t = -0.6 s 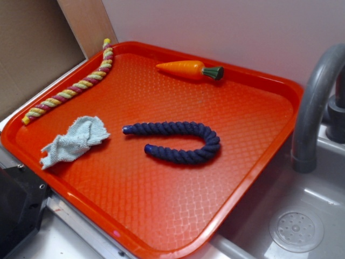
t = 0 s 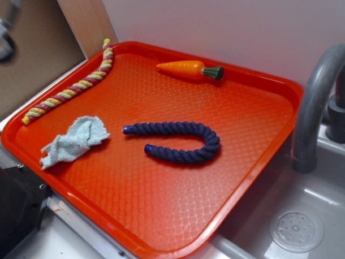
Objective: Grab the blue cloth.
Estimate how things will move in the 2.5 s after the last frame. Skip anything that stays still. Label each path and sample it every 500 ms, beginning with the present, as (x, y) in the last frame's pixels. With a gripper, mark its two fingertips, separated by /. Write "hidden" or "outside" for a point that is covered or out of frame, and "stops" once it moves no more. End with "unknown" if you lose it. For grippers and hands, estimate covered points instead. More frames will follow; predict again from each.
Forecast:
light blue cloth: (75, 141) (74, 142) (72, 142) (78, 129) (65, 119) (49, 55)
black robot gripper: outside (60, 126)/(30, 111) (70, 176)/(38, 159) (78, 142)/(57, 133) (56, 125)/(49, 121) (40, 58)/(32, 54)

